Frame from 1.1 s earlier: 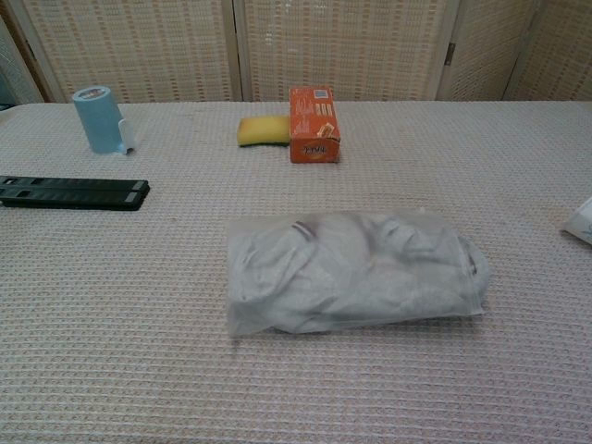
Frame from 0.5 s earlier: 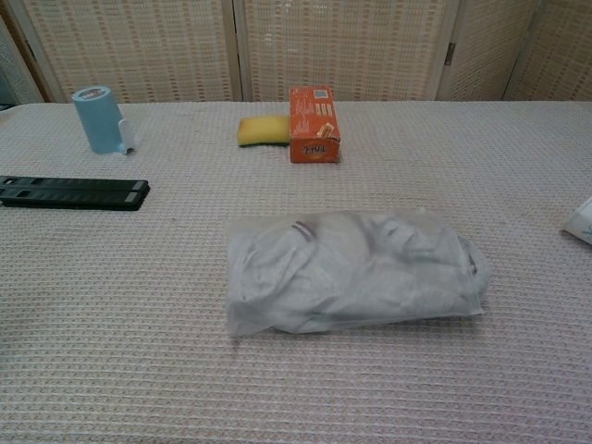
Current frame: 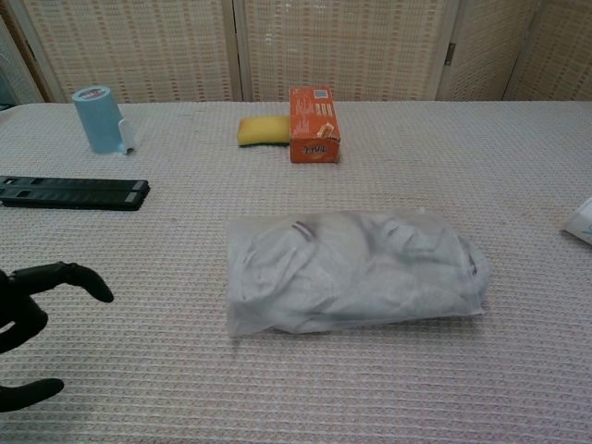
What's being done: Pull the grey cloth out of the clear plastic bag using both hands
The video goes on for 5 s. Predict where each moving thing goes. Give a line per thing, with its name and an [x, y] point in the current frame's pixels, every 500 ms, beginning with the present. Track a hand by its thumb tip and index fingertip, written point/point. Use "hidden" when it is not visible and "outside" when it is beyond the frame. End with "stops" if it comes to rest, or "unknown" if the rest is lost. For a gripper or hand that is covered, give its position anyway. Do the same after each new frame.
clear plastic bag: [352, 272] [352, 272] [352, 272] [352, 272] [352, 272] [354, 270] [354, 268] [350, 265] [347, 262] [344, 260] [334, 256]
grey cloth: [357, 272] [357, 272] [357, 272] [357, 272] [357, 272] [359, 270] [360, 269] [356, 266] [354, 263] [351, 261] [350, 258]
left robot hand: [62, 384]/[112, 300] [174, 375]/[218, 297] [224, 345]/[259, 284] [239, 340]/[267, 289] [253, 329]/[259, 307] [260, 310]/[261, 305] [256, 303]/[257, 299] [249, 293]/[249, 289] [244, 285]/[244, 280] [240, 279]/[241, 275] [227, 267]/[227, 263]
right robot hand: outside outside outside outside outside outside outside [520, 279]/[480, 231] [476, 287]/[446, 249] [464, 284]/[456, 268] [475, 272]/[473, 260]

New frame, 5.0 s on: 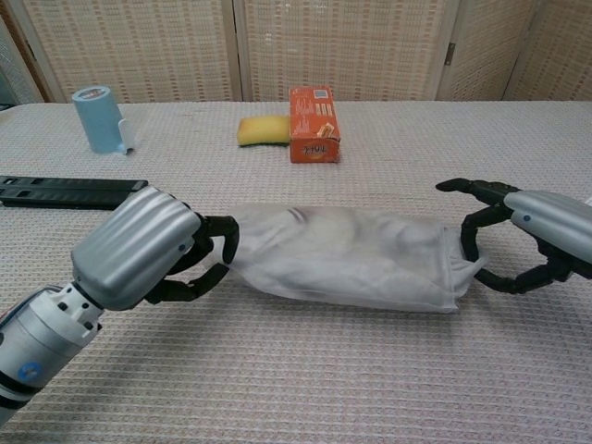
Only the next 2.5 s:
clear plastic bag: [334, 256] [266, 235] [166, 204] [157, 203] [158, 219] [158, 219]
grey cloth: [350, 258] [388, 249] [394, 249] [410, 248] [408, 254] [408, 254]
left robot hand: [227, 267]/[227, 263] [152, 222]/[154, 217] [56, 191]/[58, 185] [46, 199]/[47, 194] [50, 242]/[71, 130] outside
right robot hand: [475, 272]/[473, 260] [536, 227]/[538, 214] outside outside outside outside

